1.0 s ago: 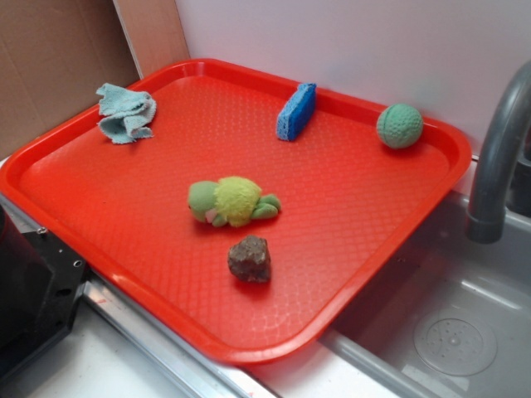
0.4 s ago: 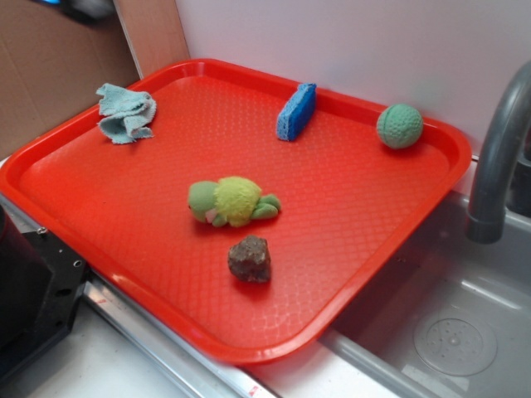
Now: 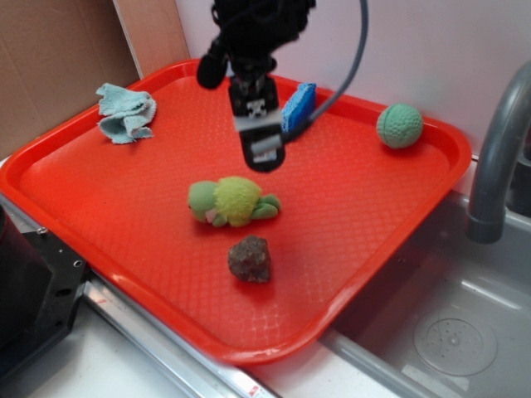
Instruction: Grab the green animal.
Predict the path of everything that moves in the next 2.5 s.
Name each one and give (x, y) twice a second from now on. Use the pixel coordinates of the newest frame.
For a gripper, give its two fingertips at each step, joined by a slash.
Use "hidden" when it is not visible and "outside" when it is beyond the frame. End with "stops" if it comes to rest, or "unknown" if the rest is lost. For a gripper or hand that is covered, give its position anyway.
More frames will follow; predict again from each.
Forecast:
green plush turtle: (232, 201) (232, 201) (243, 203) (259, 196) (227, 150) (160, 39)
robot's right gripper: (262, 115)/(277, 157) (258, 170)/(232, 220) (222, 186)/(194, 234) (259, 207)/(240, 239) (222, 162)/(208, 195) (130, 20)/(116, 54)

